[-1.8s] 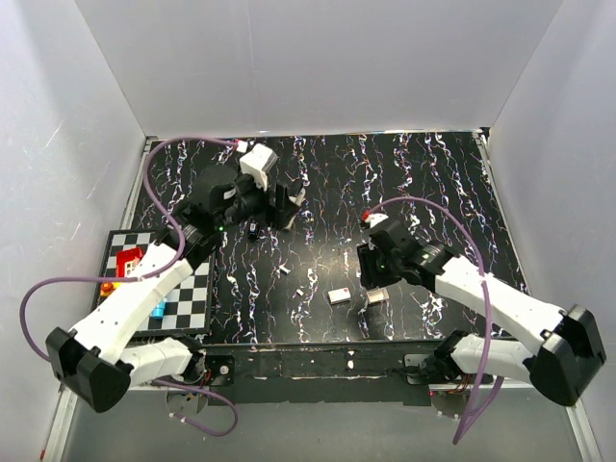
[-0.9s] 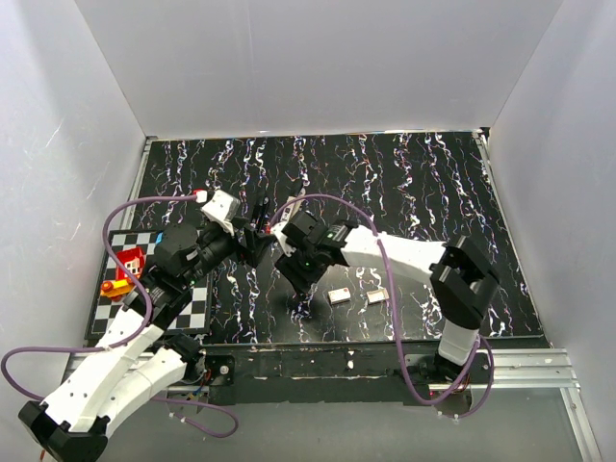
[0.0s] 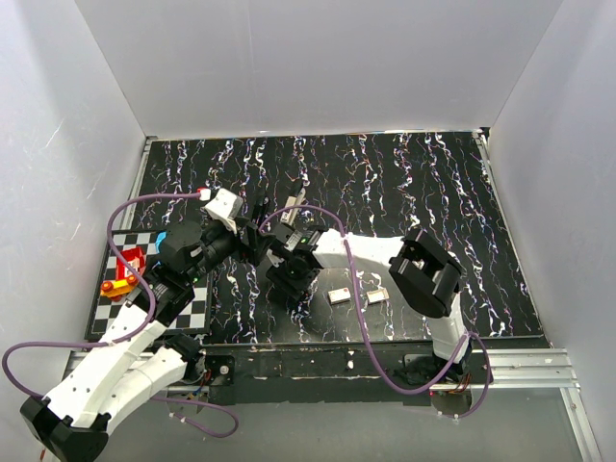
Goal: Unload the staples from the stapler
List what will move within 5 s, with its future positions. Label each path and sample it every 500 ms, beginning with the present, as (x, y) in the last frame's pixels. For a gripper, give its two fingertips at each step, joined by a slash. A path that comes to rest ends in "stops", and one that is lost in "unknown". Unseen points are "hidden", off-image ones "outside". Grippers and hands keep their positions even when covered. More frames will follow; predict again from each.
robot's right gripper: (293, 300)/(304, 286) (297, 297)/(304, 287) (296, 295)/(300, 290) (298, 292)/(300, 289) (322, 275)/(325, 273) (362, 280)/(366, 279) (373, 288)/(376, 287) (373, 290)/(376, 289) (372, 292)/(375, 291) (373, 295)/(377, 294) (369, 295)/(379, 292)

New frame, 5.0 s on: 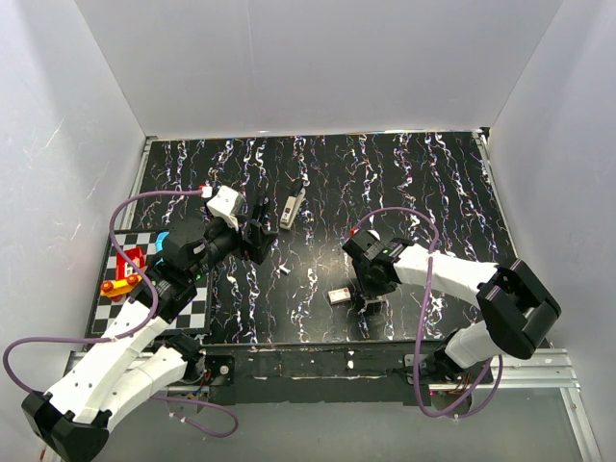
robot's right gripper: (369, 295)/(380, 292) (359, 271)/(370, 267) (312, 262)/(322, 256) (282, 267)/(290, 261) (277, 273)/(284, 267) (276, 275)/(284, 268) (273, 273)/(282, 266) (274, 273)/(283, 266) (276, 274)/(285, 267) stops

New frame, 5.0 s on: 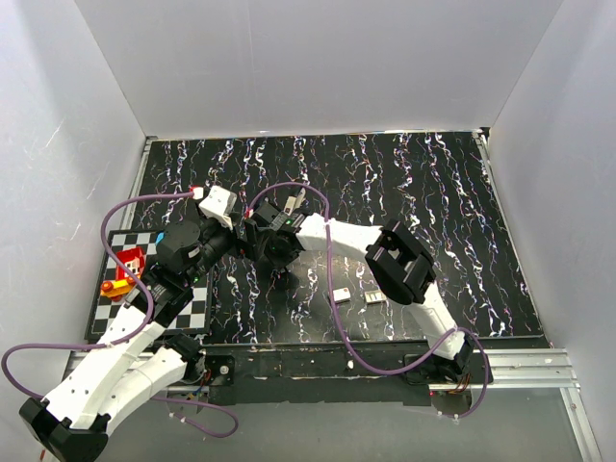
robot's right gripper: (277, 269)/(283, 265) (281, 267)/(284, 265) (294, 272)/(297, 270) (324, 271)/(327, 269) (364, 284)/(368, 282) (375, 292)/(378, 291) stops

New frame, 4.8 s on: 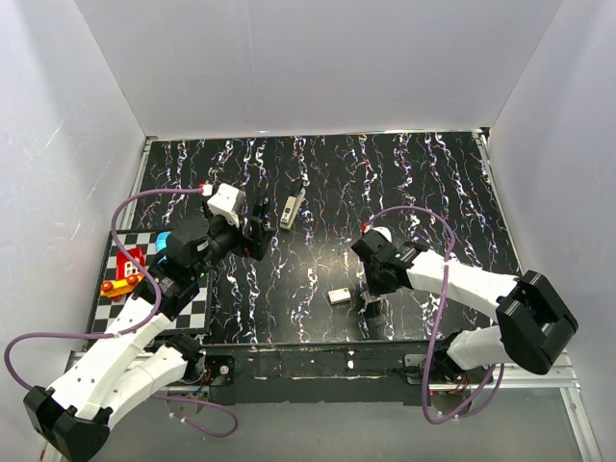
small silver staple strip: (373, 296) (373, 296) (373, 296) (373, 296) (373, 296) (372, 296) (372, 295) (372, 295) (371, 295) (367, 286) (364, 288)
robot's left gripper: (244, 216)/(274, 229) (244, 216)/(274, 229) (244, 216)/(274, 229) (244, 216)/(274, 229) (254, 221)/(281, 235) (282, 247)/(298, 257) (299, 272)/(300, 273) (306, 287)/(307, 287) (310, 290)/(311, 291) (315, 295)/(316, 296) (319, 300)/(320, 301)
robot's right gripper: (375, 290)/(379, 290) (375, 291)/(378, 290) (374, 290)/(377, 289) (371, 290)/(379, 288) (373, 281)/(383, 279) (383, 284)/(394, 283) (384, 288)/(391, 288) (381, 290)/(387, 289) (382, 292)/(384, 292) (380, 285)/(380, 285) (377, 286)/(377, 286)

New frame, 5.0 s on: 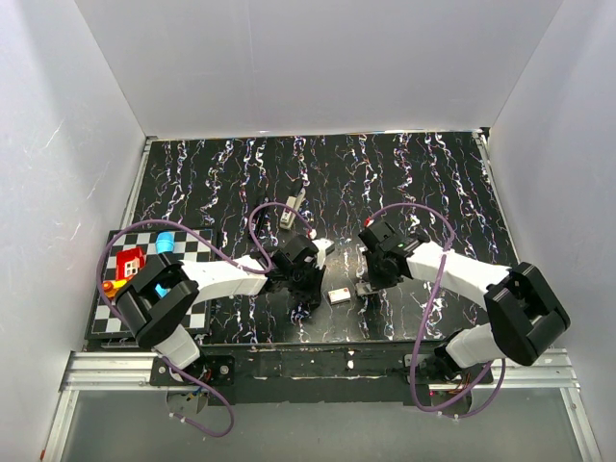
small silver staple strip: (364, 288) (359, 291) (355, 292) (351, 293) (350, 293) hidden hidden hidden hidden hidden hidden
small silver staple strip: (369, 287) (364, 290) (359, 291) (356, 292) (355, 292) hidden hidden hidden (353, 295) stops
open cardboard staple tray: (367, 288) (362, 291) (357, 292) (353, 293) (351, 293) stops
robot's right gripper: (377, 286)/(377, 286) (373, 289)/(373, 289) (369, 289)/(369, 289) (368, 288)/(368, 288) (366, 289)/(366, 289) (363, 291)/(363, 291) (360, 289)/(360, 289) (356, 291)/(356, 291) (356, 292)/(358, 291) (361, 287)/(363, 286) (366, 289)/(366, 289)

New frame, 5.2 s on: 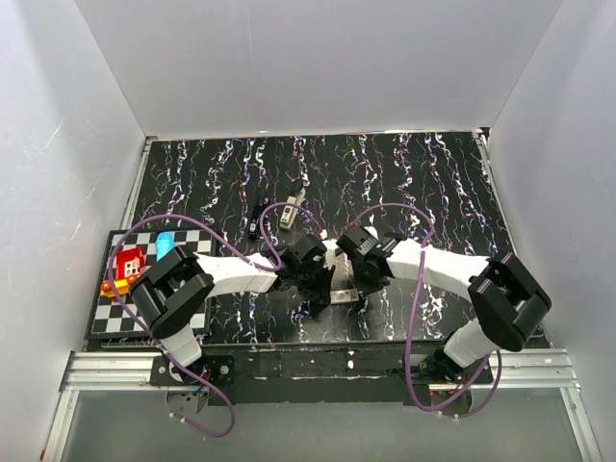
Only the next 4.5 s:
robot's left gripper: (328, 301)/(329, 302) (328, 301)/(329, 302) (328, 301)/(329, 302) (328, 301)/(329, 302) (327, 300)/(329, 301) (314, 291)/(326, 297) (301, 252)/(325, 266) (280, 223)/(313, 243) (265, 206)/(302, 226) (254, 199)/(292, 219)
robot's right gripper: (367, 291)/(367, 291) (364, 293)/(364, 293) (358, 296)/(358, 296) (352, 297)/(352, 297) (354, 293)/(354, 293) (361, 284)/(370, 283) (367, 264)/(391, 261) (371, 244)/(403, 238) (376, 228)/(411, 222) (383, 216)/(421, 211)

